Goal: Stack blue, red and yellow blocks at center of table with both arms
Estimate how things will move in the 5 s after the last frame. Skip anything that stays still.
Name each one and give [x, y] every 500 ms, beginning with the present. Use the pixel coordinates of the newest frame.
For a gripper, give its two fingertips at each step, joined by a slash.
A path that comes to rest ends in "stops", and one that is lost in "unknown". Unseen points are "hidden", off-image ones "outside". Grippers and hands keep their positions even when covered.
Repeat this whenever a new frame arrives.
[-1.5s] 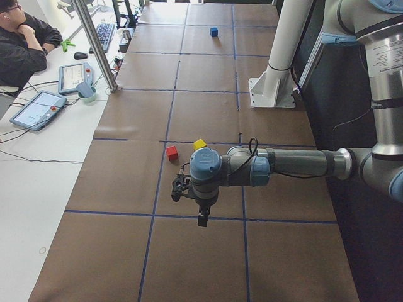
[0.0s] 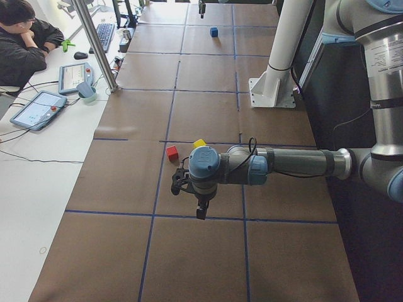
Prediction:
blue block: [213, 32] [213, 32] [213, 32] [213, 32] [212, 32] [206, 40] [196, 53] [186, 66] [189, 83] [191, 87] [192, 89]
robot's right gripper: [203, 20]/[202, 15] [210, 25]/[208, 20] [213, 29]/[211, 24] [217, 34]/[214, 29] [216, 36]/[214, 33] [211, 36]/[210, 33] [195, 47]/[195, 44] [187, 72]/[188, 68] [189, 87]/[190, 81] [192, 91]/[193, 86] [193, 93]/[194, 85]

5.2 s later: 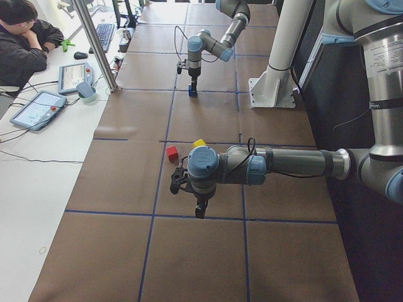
robot's left gripper: [203, 213]/[208, 191] [202, 213]/[207, 190] [201, 213]/[206, 191] [183, 204]/[191, 182] [174, 199]/[183, 178] [172, 187]/[182, 168] [179, 164]/[187, 147] [186, 151]/[192, 136] [190, 141]/[194, 127] [187, 149]/[186, 135] [179, 152]/[176, 139]
robot's right gripper: [192, 93]/[194, 84] [179, 77]/[181, 70] [169, 49]/[170, 43] [175, 23]/[173, 17] [197, 7]/[194, 1] [209, 2]/outside stops

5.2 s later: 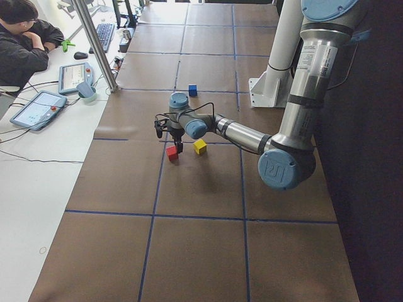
red block: [172, 153] [172, 153] [171, 153] [169, 145] [164, 120] [172, 108] [181, 96] [190, 84] stops
robot's left gripper: [179, 154]/[175, 140] [177, 157]/[174, 143] [174, 158]/[172, 149] [171, 155]/[169, 147] [165, 124]/[164, 117] [174, 95]/[175, 88] [184, 86]/[184, 80] [191, 86]/[191, 80] stops

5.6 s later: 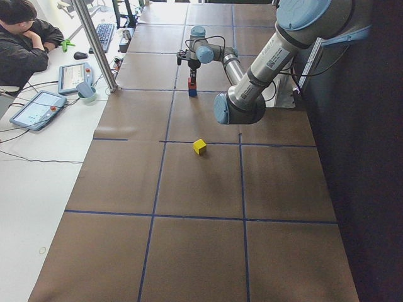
yellow block: [200, 147] [200, 147] [200, 147] [200, 147] [200, 147] [200, 147] [200, 147] [200, 147] [200, 146] [200, 146] [199, 127]
robot's left gripper: [193, 86]/[193, 80] [193, 86]/[193, 80] [192, 85]/[192, 76] [188, 86]/[188, 75] [185, 109]/[190, 97] [194, 130]/[197, 117] [200, 141]/[197, 127] [200, 146]/[195, 133] [202, 150]/[197, 137] [203, 152]/[200, 142] [202, 146]/[199, 139]

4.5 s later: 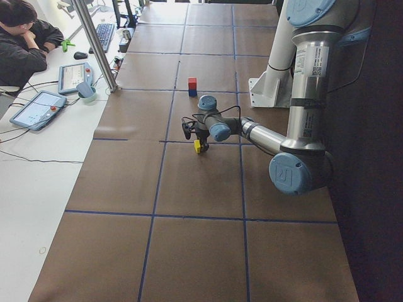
yellow block: [200, 146] [199, 125] [198, 104] [194, 89] [191, 74] stops
robot's left gripper: [203, 152]/[200, 143] [202, 145]/[199, 137] [200, 111]/[199, 104] [196, 85]/[195, 79] [192, 79]/[192, 73] stops

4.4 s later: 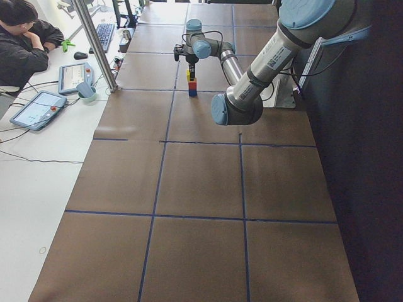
robot's left gripper: [192, 81]/[192, 75] [192, 81]/[191, 75] [192, 81]/[191, 74] [190, 78]/[189, 68] [182, 90]/[184, 79] [170, 129]/[177, 116] [172, 187]/[180, 170] [181, 224]/[185, 201] [190, 233]/[193, 209] stops

